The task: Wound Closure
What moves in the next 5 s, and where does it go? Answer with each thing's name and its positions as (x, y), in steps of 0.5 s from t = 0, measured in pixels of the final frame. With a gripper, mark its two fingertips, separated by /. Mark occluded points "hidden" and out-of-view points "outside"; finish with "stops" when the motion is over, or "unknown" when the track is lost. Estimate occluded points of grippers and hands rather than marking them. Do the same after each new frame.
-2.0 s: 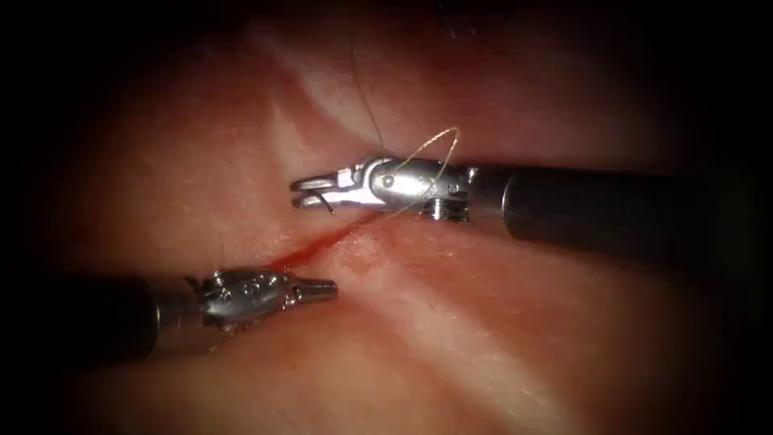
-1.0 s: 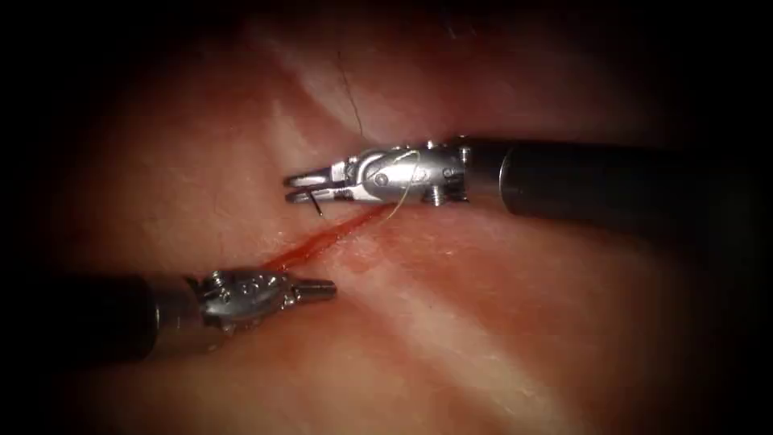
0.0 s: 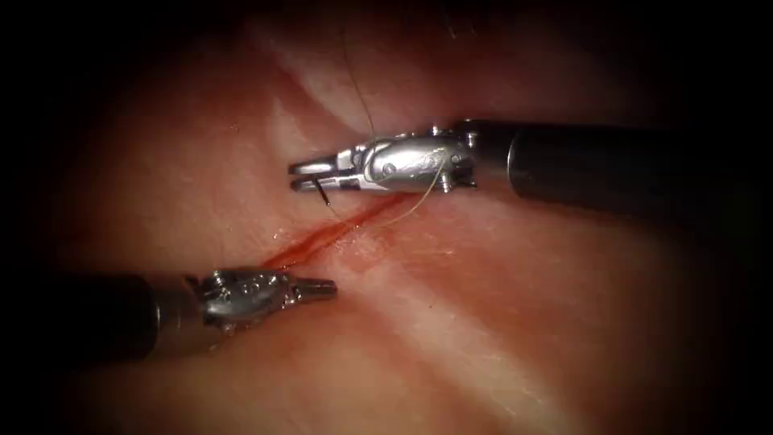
curved suture needle: (316, 185) (319, 180) (305, 179) (291, 178) (290, 189) (292, 203) (295, 216) (295, 205) (292, 192) stops
thin suture thread: (386, 157) (396, 135) (350, 104) (303, 73) (283, 64) (271, 60) (267, 65) (264, 64) (260, 63) (248, 63) (240, 64)
right gripper: (289, 169)/(291, 186) (289, 164)/(291, 181) (278, 164)/(281, 180) (268, 163)/(270, 178) (267, 167)/(270, 180) (269, 172)/(273, 184) (271, 183)/(276, 196) (270, 174)/(276, 187) (266, 161)/(272, 174) (260, 155)/(266, 167) (259, 158)/(265, 170)

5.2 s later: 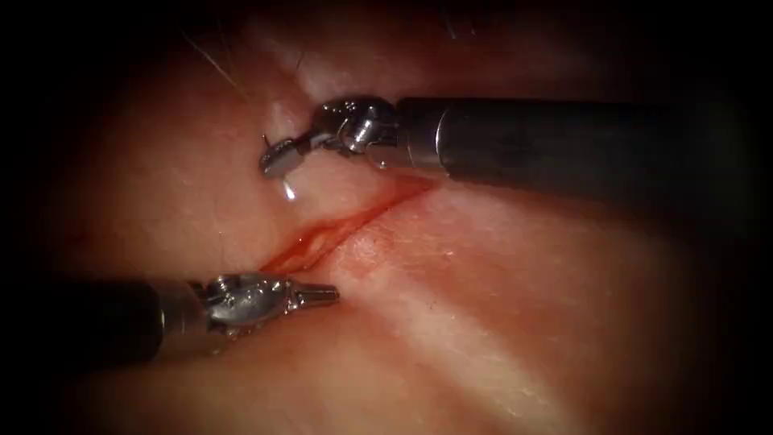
curved suture needle: (289, 193) (294, 208) (299, 223) (300, 228) (298, 227) (298, 221) (296, 208) (300, 214) (306, 232) (303, 229) (301, 226)
thin suture thread: (239, 65) (242, 73) (245, 81) (256, 87) (267, 89) (264, 86) (254, 76) (262, 82) (283, 97) (275, 97) (268, 97)
right gripper: (261, 162)/(267, 174) (268, 179)/(273, 191) (275, 195)/(280, 207) (277, 198)/(287, 222) (278, 184)/(292, 220) (278, 164)/(289, 197) (271, 155)/(278, 174) (277, 166)/(282, 178) (291, 190)/(296, 202) (282, 178)/(287, 190) (273, 167)/(278, 179)

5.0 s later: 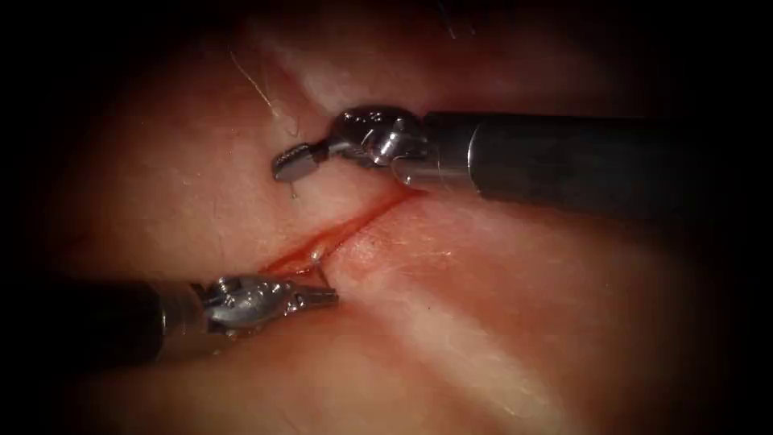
curved suture needle: (301, 226) (309, 242) (313, 248) (314, 247) (317, 245) (318, 244) (318, 243) (309, 242) (322, 294) (347, 296) (349, 200)
thin suture thread: (268, 97) (268, 112) (274, 125) (278, 128) (278, 124) (278, 122) (278, 121) (271, 117) (297, 127) (316, 147) (327, 138)
left gripper: (336, 291)/(337, 302) (334, 292)/(335, 303) (328, 297)/(330, 311) (325, 294)/(331, 328) (327, 280)/(335, 321) (336, 268)/(344, 310) (348, 247)/(360, 303) (356, 254)/(360, 268) (367, 295)/(372, 311) (397, 306)/(400, 323) (405, 217)/(409, 238)
right gripper: (273, 167)/(278, 179) (280, 185)/(285, 197) (296, 165)/(306, 193) (331, 145)/(346, 185) (393, 172)/(409, 215) (411, 198)/(428, 244) (409, 205)/(425, 250) (406, 205)/(423, 251) (408, 203)/(423, 249) (408, 207)/(423, 253) (413, 211)/(426, 253)

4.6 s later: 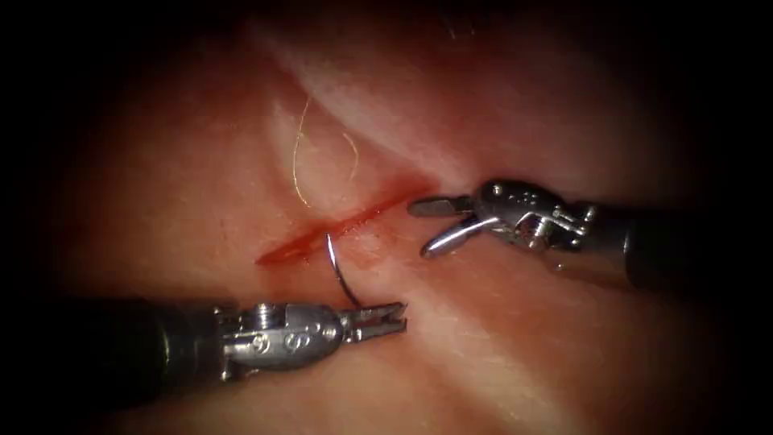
curved suture needle: (351, 296) (348, 176) (351, 193) (366, 230) (380, 267) (378, 272) (382, 280) stops
thin suture thread: (320, 151) (329, 135) (343, 135) (362, 166) (380, 197) (382, 197) (382, 195) (382, 192) (382, 189) (379, 187) (374, 182)
left gripper: (403, 308)/(406, 325) (406, 195)/(409, 216) (412, 217)/(414, 238) (420, 256)/(422, 274) (428, 294)/(429, 311) (424, 300)/(426, 317) (425, 307)/(426, 323) (425, 307)/(426, 323) (424, 308)/(425, 323) (425, 308)/(426, 324) (407, 310)/(406, 344)
right gripper: (408, 208)/(423, 254) (414, 211)/(426, 253) (424, 193)/(432, 232) (418, 214)/(433, 246) (412, 234)/(434, 261) (415, 266)/(437, 292) (388, 233)/(408, 259) (373, 240)/(392, 262) (359, 247)/(377, 266) (351, 251)/(365, 265) (350, 244)/(361, 255)

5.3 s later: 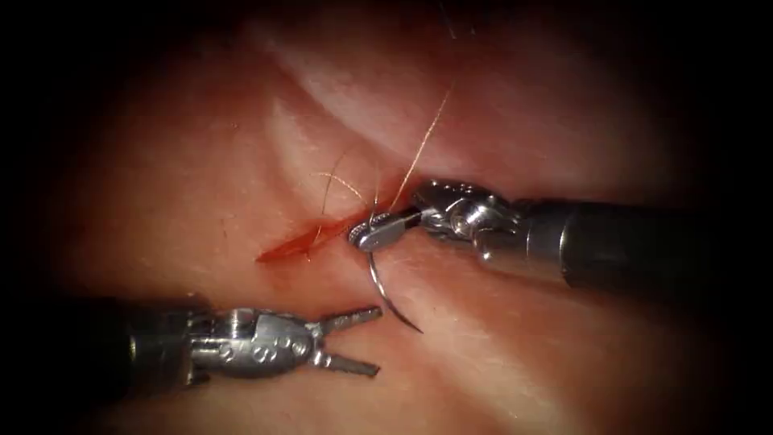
curved suture needle: (377, 280) (365, 267) (351, 250) (336, 225) (322, 210) (313, 210) (304, 210) (302, 214) (307, 220) (309, 222) (312, 226)
thin suture thread: (374, 173) (365, 158) (352, 145) (331, 136) (314, 133) (302, 140) (290, 147) (292, 150) (304, 146) (308, 144) (310, 142)
left gripper: (380, 312)/(378, 371) (340, 259)/(340, 286) (314, 229)/(314, 237) (309, 232)/(308, 239) (304, 235)/(303, 241) (302, 236)/(300, 242) (299, 238)/(298, 244) (293, 246)/(291, 252) (292, 265)/(292, 275) (323, 295)/(324, 304) (341, 308)/(342, 318)
right gripper: (349, 236)/(360, 247) (339, 222)/(349, 234) (329, 204)/(337, 217) (318, 178)/(324, 192) (309, 163)/(313, 178) (302, 162)/(305, 178) (295, 161)/(297, 178) (293, 167)/(297, 182) (296, 175)/(300, 190) stops

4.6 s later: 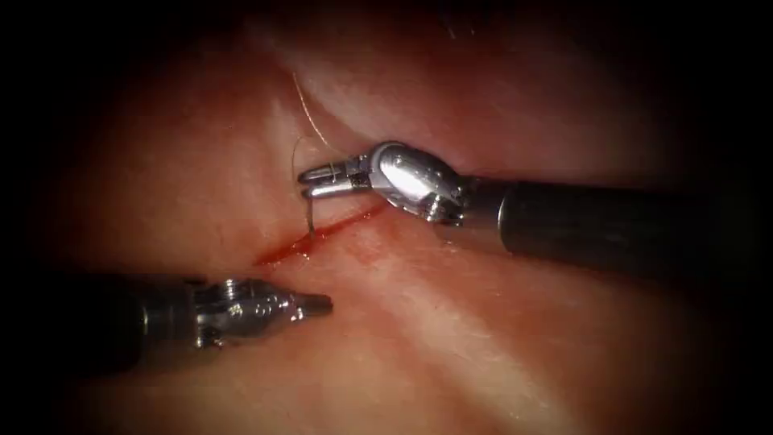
curved suture needle: (309, 222) (313, 227) (315, 232) (317, 235) (318, 239) (320, 243) (324, 250) (324, 253) (321, 252) (323, 253) (321, 259)
thin suture thread: (308, 144) (311, 142) (313, 140) (315, 141) (318, 142) (319, 143) (320, 145) (320, 145) (323, 142) (326, 142) (330, 141)
left gripper: (331, 301)/(332, 311) (344, 310)/(344, 320) (353, 318)/(353, 328) (350, 318)/(350, 328) (347, 319)/(347, 328) (341, 321)/(341, 331) (338, 323)/(338, 333) (335, 324)/(335, 335) stops
right gripper: (298, 178)/(303, 193) (296, 181)/(302, 195) (295, 185)/(301, 198) (296, 189)/(302, 203) (297, 193)/(304, 208) (300, 200)/(307, 214) (302, 208)/(310, 222) (300, 212)/(308, 226) (294, 212)/(301, 225) (298, 217)/(305, 229) (293, 219)/(299, 232)

